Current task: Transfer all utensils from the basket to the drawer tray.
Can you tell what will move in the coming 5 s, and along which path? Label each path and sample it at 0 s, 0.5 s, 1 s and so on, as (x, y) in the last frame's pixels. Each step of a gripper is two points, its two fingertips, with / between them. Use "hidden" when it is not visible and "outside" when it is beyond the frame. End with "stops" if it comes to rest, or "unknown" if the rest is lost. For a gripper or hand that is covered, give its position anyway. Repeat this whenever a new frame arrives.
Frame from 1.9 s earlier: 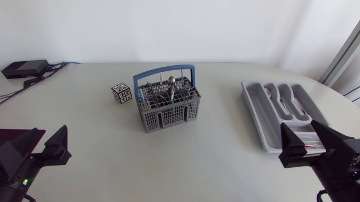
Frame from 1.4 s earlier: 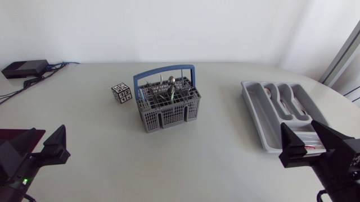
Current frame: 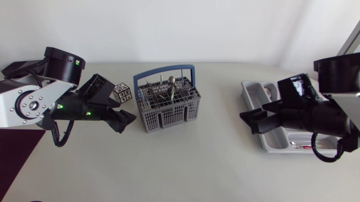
metal fork: (151, 108) (151, 108) (151, 108) (150, 105) (150, 97) (145, 85) (140, 73) (162, 77) (185, 100) (190, 102) (194, 105)
robot's left gripper: (120, 104)/(137, 119) (136, 96)/(148, 109) (146, 99)/(148, 102) (149, 96)/(149, 96) (153, 86)/(153, 86) (146, 73)/(146, 73) (139, 53)/(140, 53) (167, 62)/(167, 63) (191, 81)/(191, 81) (199, 85)/(199, 85) (198, 85)/(199, 85)
robot's right gripper: (238, 116)/(263, 108) (223, 121)/(242, 110) (211, 120)/(230, 107) (207, 120)/(225, 107) (203, 121)/(222, 108) (193, 124)/(212, 108) (190, 126)/(207, 109) (185, 122)/(202, 101) (185, 121)/(198, 100) (189, 114)/(193, 106) (187, 113)/(187, 112)

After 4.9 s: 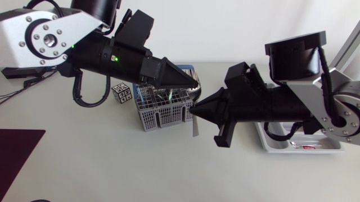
metal fork: (194, 103) (193, 117) (259, 90) (286, 90) (293, 96) (288, 100) (285, 102) stops
blue straw: (145, 104) (145, 104) (145, 104) (145, 104) (145, 104) (145, 104) (145, 104) (145, 104) (145, 104) (145, 104) (138, 88)
robot's left gripper: (199, 85)/(199, 85) (186, 19)/(199, 10) (151, 47)/(167, 51) (147, 71)/(163, 80) (146, 77)/(162, 88) (143, 82)/(159, 94) (135, 86)/(150, 101) (129, 88)/(141, 101) (139, 94)/(146, 101) (144, 91)/(146, 93) (142, 83)/(142, 84)
robot's right gripper: (189, 111)/(189, 110) (189, 124)/(189, 123) (259, 95)/(259, 95) (288, 89)/(288, 89) (292, 97)/(292, 97) (284, 99)/(297, 98) (272, 89)/(292, 85) (242, 93)/(262, 84) (234, 97)/(253, 88) (230, 99)/(248, 89) (228, 101)/(246, 91)

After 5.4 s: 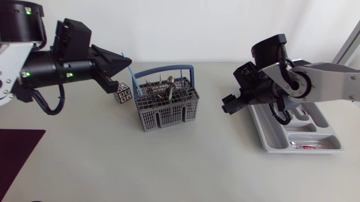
blue straw: (133, 75) (150, 80) (174, 89) (184, 93) (191, 104) (233, 102) (265, 105) (268, 114) (265, 124) stops
robot's left gripper: (131, 60)/(132, 60) (150, 62)/(150, 62) (177, 73)/(177, 73) (184, 73)/(185, 73) (184, 56)/(191, 55) (149, 24)/(165, 22) (153, 69)/(165, 87) (151, 77)/(154, 101) (152, 79)/(150, 101) (161, 83)/(157, 97) (165, 91)/(164, 96)
robot's right gripper: (225, 104)/(244, 94) (209, 105)/(226, 90) (186, 122)/(197, 105) (183, 114)/(185, 110) (183, 115)/(184, 114) (230, 110)/(230, 110) (266, 112)/(266, 112) (263, 121)/(273, 120) (246, 120)/(262, 116) (238, 119)/(255, 112) (240, 121)/(257, 115)

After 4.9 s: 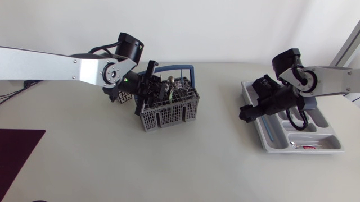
small metal spoon: hidden hidden (161, 88) (168, 76) (189, 88) (201, 95) (208, 101) (215, 107) (258, 125) (300, 137) (312, 143)
robot's left gripper: (165, 91)/(164, 96) (164, 85)/(163, 90) (161, 76)/(161, 77) (153, 46)/(153, 47) (179, 83)/(179, 83) (189, 84)/(189, 84) (190, 80)/(191, 81) (194, 57)/(195, 57) (177, 67)/(177, 67) (178, 82)/(179, 82) (176, 84)/(176, 84)
robot's right gripper: (239, 119)/(256, 113) (240, 122)/(257, 115) (240, 124)/(257, 117) (233, 120)/(251, 109) (204, 112)/(223, 96) (194, 98)/(207, 87) (194, 93)/(197, 91) (201, 106)/(201, 106) (251, 125)/(251, 124) (294, 137)/(294, 137) (307, 142)/(308, 140)

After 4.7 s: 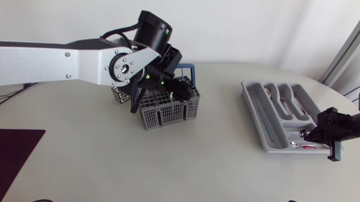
pale green utensil: (171, 98) hidden hidden (171, 98) hidden hidden hidden hidden hidden (205, 96) (208, 104)
robot's left gripper: (178, 84)/(179, 84) (175, 87)/(175, 87) (170, 86)/(181, 94) (173, 84)/(183, 92) (168, 88)/(177, 95) (168, 87)/(177, 94) (169, 88)/(169, 88) (172, 73)/(173, 74) (175, 59)/(176, 60) (202, 75)/(203, 76) (203, 84)/(204, 84)
robot's right gripper: (303, 141)/(303, 141) (308, 144)/(308, 138) (302, 135)/(305, 121) (297, 136)/(301, 118) (289, 145)/(292, 125) (284, 149)/(287, 129) (278, 150)/(282, 129) (271, 151)/(275, 129) (242, 136)/(251, 114) (209, 109)/(222, 91) (198, 103)/(207, 92)

